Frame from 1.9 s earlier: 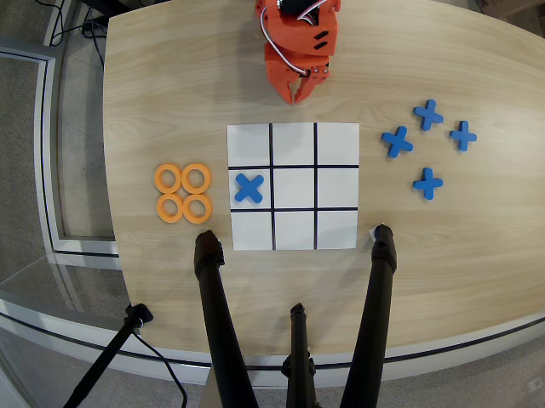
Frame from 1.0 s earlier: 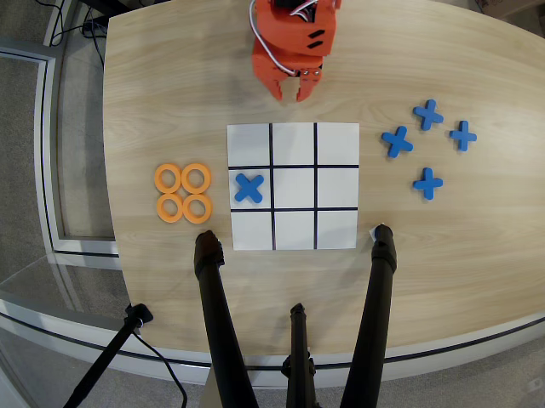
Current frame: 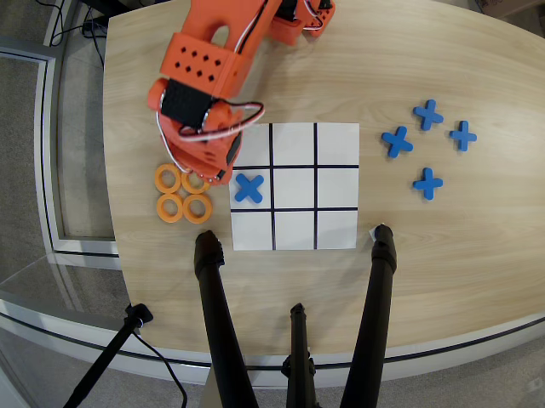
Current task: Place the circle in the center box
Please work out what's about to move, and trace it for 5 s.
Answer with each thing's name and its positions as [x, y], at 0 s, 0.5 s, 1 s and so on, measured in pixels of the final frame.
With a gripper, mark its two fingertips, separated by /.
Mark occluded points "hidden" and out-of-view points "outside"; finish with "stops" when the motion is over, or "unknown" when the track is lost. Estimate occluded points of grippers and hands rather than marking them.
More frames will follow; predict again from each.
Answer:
orange ring: [196, 178] hidden hidden hidden hidden hidden hidden hidden hidden hidden [293, 186]
gripper: [207, 168]/[222, 178] [203, 178]/[217, 188] [199, 176]/[219, 190] [198, 180]/[218, 193] [201, 176]/[221, 190] [207, 164]/[226, 177] [200, 145]/[219, 158] [204, 125]/[207, 127] [193, 133]/[196, 135] [217, 154]/[220, 156] [299, 181]/[303, 182]

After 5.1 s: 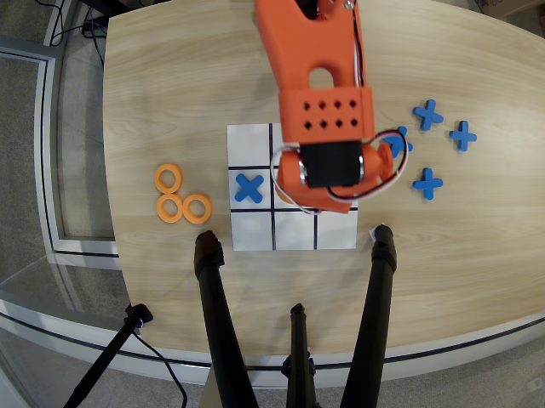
gripper: [306, 187]/[310, 188] [308, 188]/[312, 189] [304, 187]/[308, 188] [305, 191]/[308, 192] [305, 191]/[315, 194] [301, 194]/[329, 203] [280, 169]/[313, 181] [290, 101]/[323, 107] [291, 96]/[298, 97] [235, 78]/[235, 78] [213, 17]/[213, 17]

